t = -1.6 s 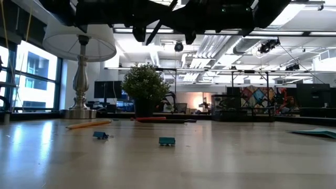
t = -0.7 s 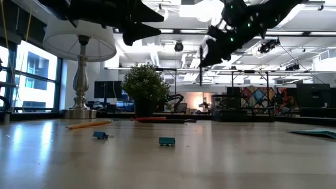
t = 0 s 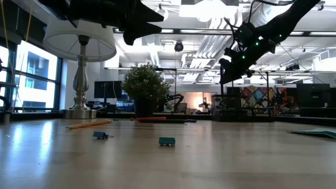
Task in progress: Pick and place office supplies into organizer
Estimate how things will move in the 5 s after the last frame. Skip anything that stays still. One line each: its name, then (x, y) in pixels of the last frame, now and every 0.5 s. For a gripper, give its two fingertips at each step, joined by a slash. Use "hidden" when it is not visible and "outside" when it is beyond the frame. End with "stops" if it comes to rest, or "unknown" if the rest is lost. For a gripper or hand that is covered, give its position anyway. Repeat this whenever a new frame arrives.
black pen: (222, 85) (223, 95) (224, 105) stops
black pen: (163, 121) (163, 121) (163, 121) (163, 121) (163, 121) (163, 121) (163, 121) (163, 121) (158, 122) stops
robot's left gripper: (162, 29)/(164, 20) (162, 29)/(164, 20) (158, 42)/(161, 35) (150, 60)/(152, 57) (163, 95)/(163, 95) (170, 114)/(170, 115) (167, 118)/(167, 118) (167, 118)/(168, 118) (160, 123)/(160, 123) (163, 112)/(163, 112) (159, 123)/(159, 124)
robot's right gripper: (220, 84)/(221, 84) (219, 89)/(222, 89) (210, 83)/(214, 85) (199, 74)/(201, 76) (205, 32)/(205, 36) (213, 33)/(213, 36) stops

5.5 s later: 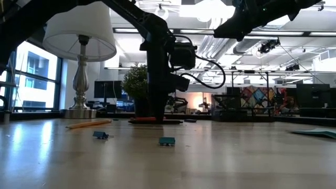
black pen: (155, 122) (173, 71) (191, 21) (194, 8) (195, 6) (195, 12) (195, 19) stops
robot's left gripper: (158, 122)/(158, 122) (181, 60)/(181, 60) (194, 9)/(194, 9) (193, 5)/(193, 5) (196, 3)/(196, 2) (197, 6)/(197, 6) (197, 14)/(197, 13) stops
robot's right gripper: (215, 34)/(214, 37) (223, 31)/(224, 34) (226, 12)/(224, 17) (209, 15)/(207, 21) (192, 14)/(189, 20) (194, 23)/(190, 29) (208, 22)/(201, 29) (200, 4)/(194, 10) (201, 23)/(197, 29) (205, 25)/(202, 31) (199, 15)/(195, 21)

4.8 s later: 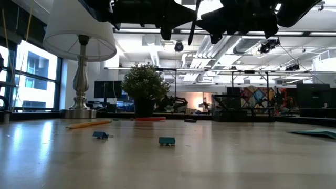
black pen: (195, 19) (195, 17) (195, 16) (195, 16) (195, 17) (194, 31) (209, 58) (218, 86) (218, 102) (223, 106) (223, 106)
robot's left gripper: (197, 14)/(197, 14) (197, 12)/(197, 12) (197, 10)/(197, 10) (197, 9)/(197, 9) (197, 11)/(197, 11) (194, 26)/(196, 20) (172, 41)/(178, 35) (179, 49)/(183, 46) (179, 50)/(183, 47) (172, 59)/(175, 58) (143, 81)/(148, 79)
robot's right gripper: (201, 17)/(196, 23) (198, 16)/(194, 22) (197, 21)/(194, 27) (195, 16)/(192, 21) (192, 17)/(192, 18) (192, 33)/(192, 33) (206, 63)/(206, 63) (217, 88)/(217, 88) (214, 91)/(217, 91) (206, 79)/(210, 82) (200, 81)/(201, 82)

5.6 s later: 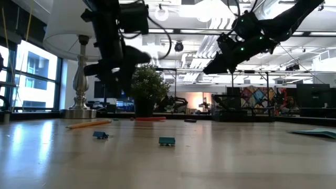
yellow pencil: (89, 124) (83, 124) (87, 116) (129, 82) (172, 47) (198, 26) (206, 45) (209, 72) (223, 102) (259, 125) (272, 129)
robot's left gripper: (118, 99)/(126, 98) (100, 122)/(109, 124) (103, 122)/(104, 123) (143, 94)/(143, 94) (184, 31)/(184, 31) (203, 10)/(203, 10) (207, 4)/(207, 4) (212, 6)/(212, 6) (212, 7)/(212, 7) (202, 44)/(202, 44) (203, 46)/(202, 47)
robot's right gripper: (204, 72)/(205, 74) (206, 65)/(207, 66) (207, 66)/(209, 67) (208, 65)/(209, 67) (217, 36)/(215, 41) (212, 22)/(209, 27) (210, 15)/(207, 20) (204, 16)/(202, 21) (204, 24)/(204, 25) (214, 50)/(214, 51) (251, 83)/(252, 84)

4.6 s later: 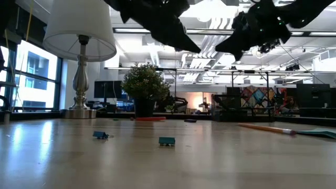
yellow pencil: (267, 129) (273, 129) (275, 129) (288, 128) (289, 128) (283, 128) (275, 127) (279, 127) (268, 115) (233, 85) (220, 56)
robot's left gripper: (200, 51)/(199, 51) (203, 46)/(202, 47) (174, 73)/(171, 75) (165, 76)/(165, 77) (165, 77)/(164, 77) (159, 79)/(159, 80) (159, 79)/(159, 80) (159, 79)/(159, 80) (160, 79)/(159, 79) (160, 79)/(160, 79) (162, 78)/(162, 78)
robot's right gripper: (216, 49)/(216, 50) (253, 84)/(254, 85) (258, 109)/(260, 111) (252, 117)/(258, 121) (301, 102)/(297, 105) (298, 123)/(291, 123) (280, 121)/(274, 120) (278, 128)/(272, 126) (269, 130)/(268, 129) (224, 80)/(224, 80) (217, 51)/(217, 51)

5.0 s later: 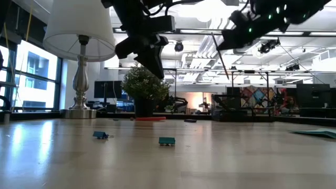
yellow pencil: (220, 56) (217, 76) (217, 91) (217, 99) stops
robot's left gripper: (162, 78)/(162, 78) (166, 76)/(165, 76) (165, 76)/(165, 76) (165, 76)/(165, 77) (167, 76)/(167, 76) (181, 59)/(182, 59) (193, 50)/(193, 50) (201, 40)/(201, 39) (201, 40)/(201, 39) (203, 33)/(203, 33) (199, 41)/(199, 41)
robot's right gripper: (217, 51)/(217, 51) (215, 72)/(215, 72) (214, 84)/(215, 84) (215, 73)/(218, 74) (227, 67)/(229, 70) (259, 73)/(260, 77) (304, 74)/(301, 79) outside outside outside outside

